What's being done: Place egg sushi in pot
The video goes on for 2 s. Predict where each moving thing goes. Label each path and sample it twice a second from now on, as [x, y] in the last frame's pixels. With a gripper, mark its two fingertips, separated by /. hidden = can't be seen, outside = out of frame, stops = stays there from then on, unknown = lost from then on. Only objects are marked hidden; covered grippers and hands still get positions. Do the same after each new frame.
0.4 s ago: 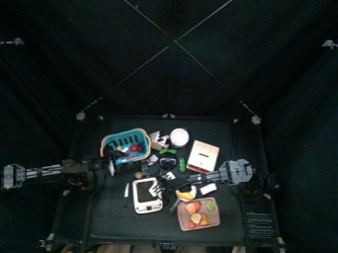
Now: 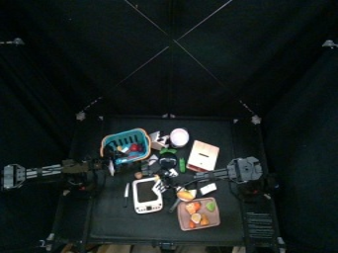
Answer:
egg sushi: [158, 179] [174, 149] [176, 146] [178, 143] [179, 140]
robot's right gripper: [155, 185]/[162, 178] [170, 155]/[178, 151] [175, 136]/[184, 134] stops

